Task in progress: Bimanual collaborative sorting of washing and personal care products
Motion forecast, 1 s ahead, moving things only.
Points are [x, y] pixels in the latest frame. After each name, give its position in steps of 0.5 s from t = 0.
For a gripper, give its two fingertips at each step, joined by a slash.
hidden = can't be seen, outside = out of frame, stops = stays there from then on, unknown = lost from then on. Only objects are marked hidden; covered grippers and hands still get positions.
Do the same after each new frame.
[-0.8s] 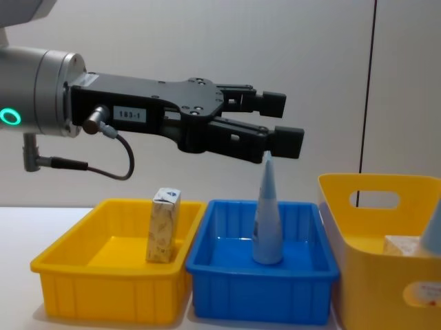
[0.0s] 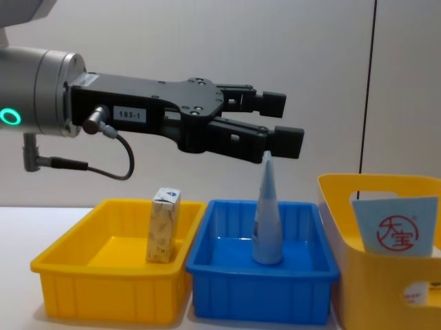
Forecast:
light blue tube with red logo: [400, 250] [408, 242] [416, 243]
right black gripper: outside [384, 3]/[440, 8] [387, 34]/[438, 39]

